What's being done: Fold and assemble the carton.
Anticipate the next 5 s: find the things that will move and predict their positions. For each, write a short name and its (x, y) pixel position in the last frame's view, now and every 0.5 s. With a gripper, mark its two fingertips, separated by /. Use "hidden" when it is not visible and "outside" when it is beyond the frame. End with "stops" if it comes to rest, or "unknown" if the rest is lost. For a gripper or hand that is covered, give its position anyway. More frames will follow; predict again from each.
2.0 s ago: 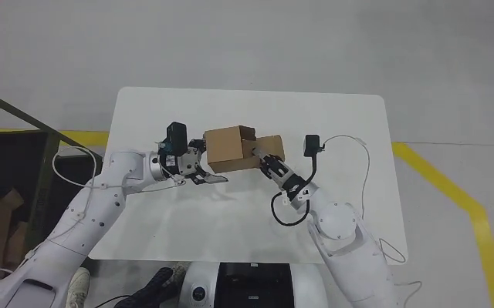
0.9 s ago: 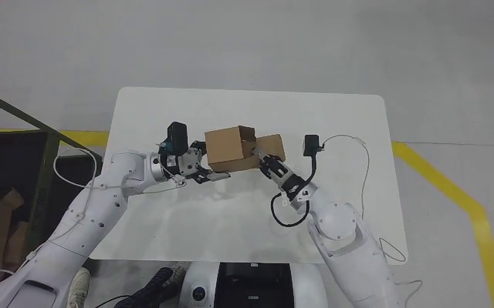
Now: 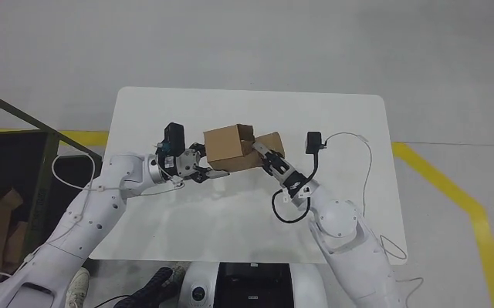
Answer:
brown cardboard carton: (239, 149) (240, 158) (242, 168) (246, 176) (249, 179) (249, 180) (249, 180) (251, 178) stops
robot's left gripper: (224, 142)/(229, 175) (222, 146)/(226, 180) (227, 157)/(229, 192) (233, 166)/(233, 203) (236, 167)/(235, 204) (237, 167)/(235, 204) (237, 167)/(236, 205) (237, 167)/(236, 205) (234, 167)/(233, 203) (233, 158)/(230, 212) (229, 147)/(227, 207)
robot's right gripper: (254, 142)/(256, 149) (287, 132)/(287, 132) (268, 161)/(269, 161) (255, 173)/(255, 172) (243, 177)/(243, 177) (235, 179)/(235, 179) (229, 180)/(229, 180) (227, 179)/(227, 179) (236, 171)/(236, 171) (230, 173)/(230, 173) (233, 174)/(233, 174)

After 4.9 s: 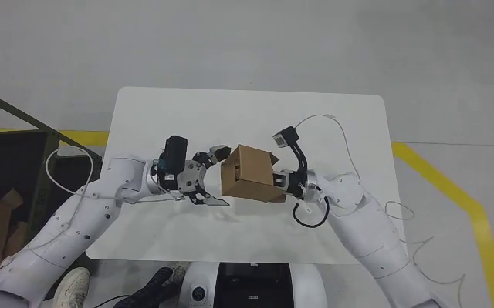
brown cardboard carton: (251, 175) (249, 180) (246, 183) (244, 184) (245, 183) (247, 179) (250, 174) (247, 176) (244, 179) (244, 177) (243, 172)
robot's left gripper: (231, 149)/(228, 209) (211, 122)/(217, 182) (216, 120)/(224, 178) (222, 124)/(231, 181) (226, 129)/(233, 185) (207, 114)/(218, 170) (213, 139)/(218, 200) (222, 148)/(223, 207) (228, 157)/(227, 211) (229, 163)/(229, 201) (227, 160)/(227, 198)
robot's right gripper: (233, 174)/(233, 174) (230, 181)/(230, 181) (225, 183)/(225, 183) (222, 184)/(222, 184) (220, 185)/(220, 185) (224, 181)/(224, 181) (235, 168)/(235, 168) (224, 178)/(225, 178) (222, 180)/(222, 179) (223, 179)/(223, 179) (232, 170)/(232, 170)

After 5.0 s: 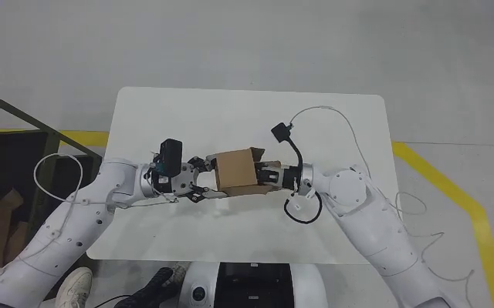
brown cardboard carton: (243, 172) (248, 171) (250, 174) (250, 170) (250, 166) (250, 165) (248, 167) (247, 169) (245, 171) (244, 174) (243, 175)
robot's left gripper: (227, 160)/(227, 198) (229, 161)/(229, 194) (231, 163)/(231, 193) (230, 161)/(231, 191) (222, 150)/(224, 181) (222, 148)/(222, 206) (221, 140)/(224, 200) (215, 142)/(219, 201) (224, 144)/(225, 202) (230, 152)/(230, 202) (231, 157)/(231, 197)
robot's right gripper: (232, 170)/(232, 170) (238, 167)/(238, 167) (239, 166)/(239, 165) (234, 174)/(234, 174) (238, 166)/(238, 166) (238, 156)/(238, 156) (234, 159)/(234, 159) (234, 162)/(234, 162) (228, 172)/(227, 172) (226, 173)/(226, 173) (232, 169)/(232, 169)

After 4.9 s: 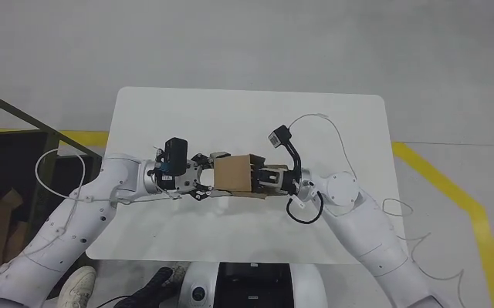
brown cardboard carton: (243, 176) (241, 175) (239, 175) (237, 173) (232, 179) (242, 172) stops
robot's left gripper: (231, 158)/(231, 197) (231, 158)/(231, 198) (233, 157)/(233, 197) (233, 156)/(232, 195) (217, 143)/(219, 200) (195, 127)/(206, 180) (152, 106)/(175, 152) (148, 91)/(173, 137) (154, 96)/(177, 141) (153, 103)/(176, 149) (159, 108)/(181, 153)
robot's right gripper: (228, 171)/(228, 171) (231, 169)/(231, 169) (219, 173)/(219, 173) (220, 168)/(220, 168) (238, 160)/(238, 160) (257, 145)/(257, 145) (323, 125)/(323, 125) (362, 111)/(362, 111) (322, 127)/(322, 127) (267, 161)/(270, 160) (246, 187)/(274, 164)

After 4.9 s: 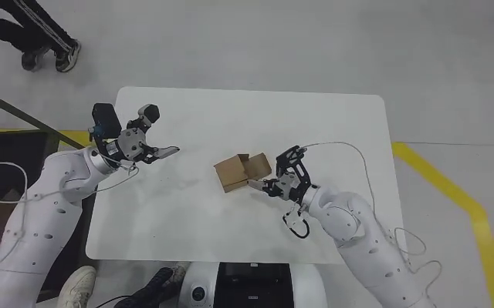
robot's left gripper: (157, 108)/(179, 153) (163, 105)/(185, 150) (166, 108)/(187, 156) (167, 115)/(185, 164) (167, 115)/(185, 164) (167, 115)/(185, 164) (192, 135)/(203, 188) (215, 155)/(217, 208) (220, 156)/(219, 209) (223, 167)/(222, 203) (221, 168)/(221, 198)
robot's right gripper: (247, 184)/(274, 165) (242, 191)/(269, 165) (242, 204)/(258, 166) (244, 204)/(255, 166) (246, 187)/(246, 185) (246, 184)/(247, 184) (255, 185)/(255, 184) (253, 192)/(253, 192) (247, 198)/(247, 198) (243, 199)/(243, 198) (240, 208)/(245, 183)

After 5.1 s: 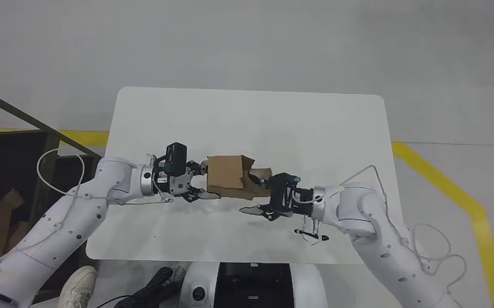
brown cardboard carton: (235, 177) (236, 180) (236, 182) (238, 186) (240, 189) (243, 189) (244, 188) (245, 191) (245, 193) stops
robot's left gripper: (220, 167)/(220, 197) (216, 165)/(217, 196) (221, 171)/(221, 203) (228, 172)/(226, 205) (230, 175)/(229, 208) (232, 176)/(230, 209) (231, 175)/(229, 208) (234, 179)/(232, 212) (231, 176)/(230, 209) (233, 176)/(231, 210) (235, 178)/(233, 212)
robot's right gripper: (240, 213)/(248, 176) (260, 202)/(270, 157) (247, 181)/(247, 180) (233, 189)/(233, 189) (223, 194)/(223, 194) (221, 194)/(221, 193) (230, 186)/(230, 186) (217, 190)/(217, 190) (224, 186)/(224, 186) (223, 194)/(223, 193) (218, 195)/(218, 195)

